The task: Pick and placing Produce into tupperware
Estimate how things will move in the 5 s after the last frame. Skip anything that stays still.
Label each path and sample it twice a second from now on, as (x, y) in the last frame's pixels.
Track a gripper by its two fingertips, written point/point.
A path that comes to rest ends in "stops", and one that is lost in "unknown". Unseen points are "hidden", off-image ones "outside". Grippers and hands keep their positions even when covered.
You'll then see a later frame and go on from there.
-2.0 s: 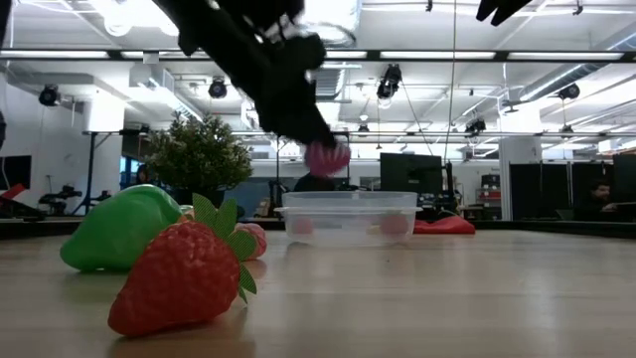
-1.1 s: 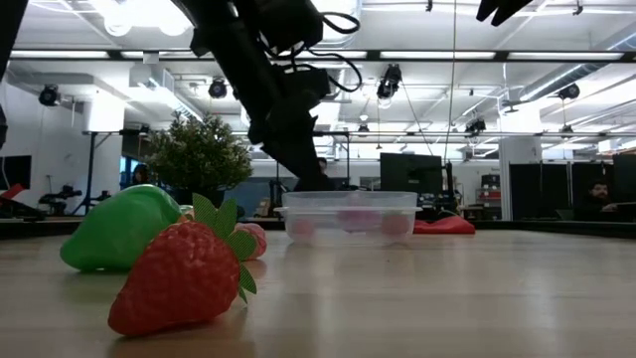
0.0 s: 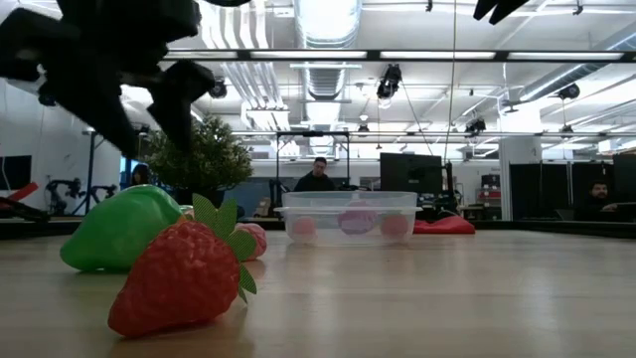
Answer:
light green toy lime: hidden hidden hidden hidden hidden hidden hidden (256, 176) (310, 146) (311, 194) (333, 180)
robot's left gripper: (190, 150)/(141, 151) (194, 195)/(136, 208) (211, 194)/(160, 208) (223, 207)/(174, 223) (221, 223)/(174, 238) (224, 232)/(178, 248) (227, 227)/(191, 240) (280, 157)/(257, 167) (325, 142)/(324, 143) (317, 209)/(317, 211) (335, 180)/(341, 182)
robot's right gripper: (477, 20)/(490, 24) (477, 22)/(490, 26) (480, 35)/(494, 37) stops

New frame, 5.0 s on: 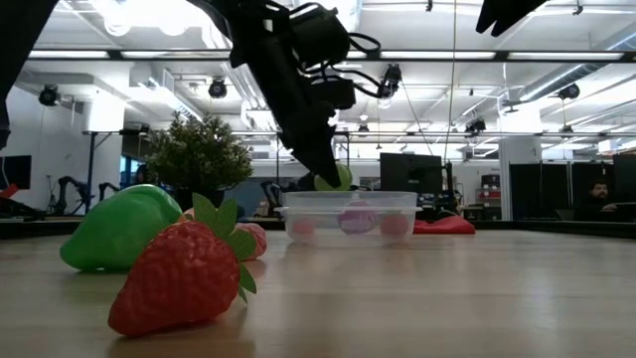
light green toy lime: (333, 180) (317, 211) (311, 218) stops
robot's left gripper: (335, 180)/(341, 182) (324, 188)/(333, 189) (306, 167)/(313, 168) (256, 134)/(270, 114) (241, 188)/(258, 176) (247, 186)/(223, 194) (258, 195)/(236, 203) (252, 207)/(234, 214) (258, 226)/(239, 234) (255, 242)/(237, 251) (253, 241)/(244, 245)

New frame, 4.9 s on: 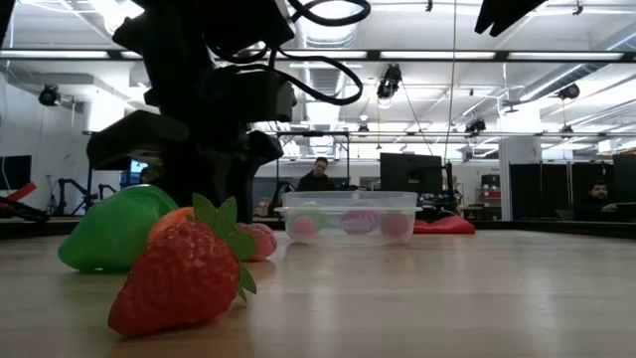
small pink toy fruit: hidden hidden (313, 184) (309, 199) (306, 213) (303, 225) (303, 225) (303, 225) (303, 225) (303, 225) hidden
small pink toy fruit: (258, 242) (258, 242) (258, 242) (258, 242) (258, 242) (261, 242) (272, 242) (283, 242) stops
large green toy fruit: (120, 229) (120, 229) (120, 229) (120, 229) (120, 229) (118, 229) (107, 228) (97, 228) (63, 227) (39, 226) (65, 227)
robot's left gripper: (252, 243)/(243, 247) (315, 137)/(313, 136) (318, 186)/(318, 186) (314, 201)/(315, 202) (285, 158)/(277, 154) (275, 175)/(275, 167) (279, 171)/(279, 163) (262, 210)/(260, 203) (275, 241)/(276, 241) (295, 236)/(298, 236) (290, 257)/(291, 261)
robot's right gripper: (478, 34)/(490, 36) (478, 34)/(490, 36) (478, 35)/(491, 37) (479, 37)/(491, 39) (481, 43)/(493, 44) (483, 45)/(494, 46) (484, 46)/(495, 46) stops

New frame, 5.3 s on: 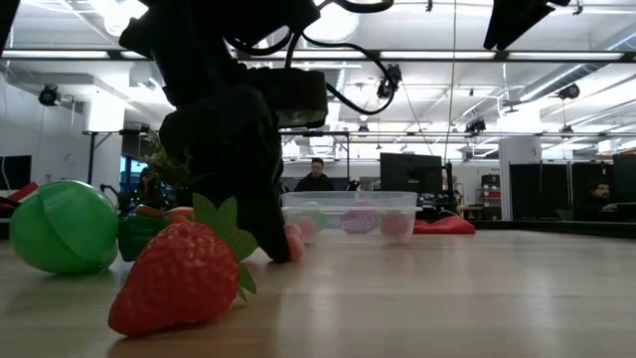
small pink toy fruit: (284, 244) (320, 181) (325, 182) (336, 206) (342, 225) (331, 226) stops
orange toy carrot with green top: (188, 234) (188, 234) (188, 234) (188, 234) (188, 234) (190, 234) (199, 235) (203, 236) (206, 237) (212, 238) (231, 237)
robot's left gripper: (291, 256)/(291, 260) (327, 189)/(330, 188) (329, 183)/(333, 183) (328, 184)/(336, 184) (277, 164)/(280, 156) (217, 163)/(221, 149) (204, 206)/(225, 196) (222, 210)/(254, 193) (205, 216)/(252, 194) (186, 214)/(246, 183) (183, 244)/(244, 217)
robot's right gripper: (487, 50)/(498, 50) (489, 55)/(500, 55) (493, 56)/(504, 56) (497, 56)/(508, 56) (497, 55)/(508, 55) (496, 53)/(507, 53) (498, 58)/(509, 57) stops

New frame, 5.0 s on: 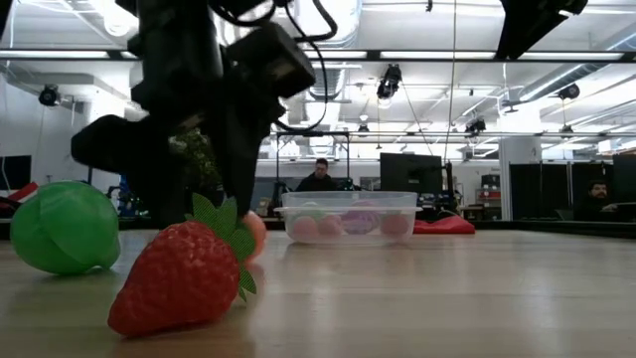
orange toy carrot with green top: (231, 237) (234, 236) (238, 235) (248, 228) (279, 197) (310, 165) (343, 195) (359, 220) stops
robot's left gripper: (183, 244)/(244, 217) (213, 254)/(273, 227) (223, 266)/(279, 242) (247, 259)/(279, 246) (262, 226)/(294, 208) (322, 167)/(343, 150) (326, 176)/(347, 160) (316, 181)/(344, 158) (215, 170)/(248, 155) (193, 213)/(228, 200) (170, 253)/(202, 246)

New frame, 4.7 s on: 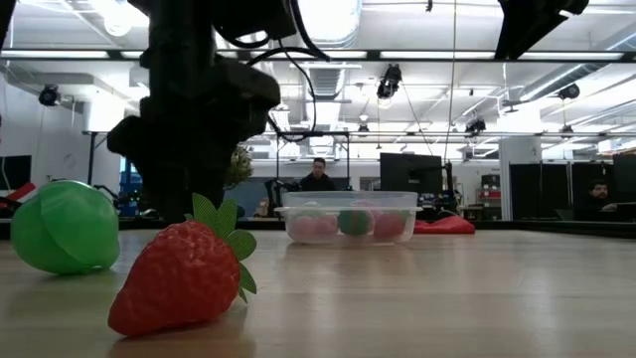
small dark toy fruit: hidden hidden hidden hidden hidden hidden (289, 163) (300, 172) (318, 188) hidden hidden
robot's left gripper: (183, 225)/(216, 216) (176, 253)/(203, 246) (184, 251)/(199, 247) (179, 251)/(194, 247) (183, 254)/(199, 249) (193, 254)/(203, 250) (253, 200)/(265, 192) (313, 168)/(322, 163) (322, 178)/(333, 171) (306, 149)/(320, 135) (161, 80)/(123, 62)

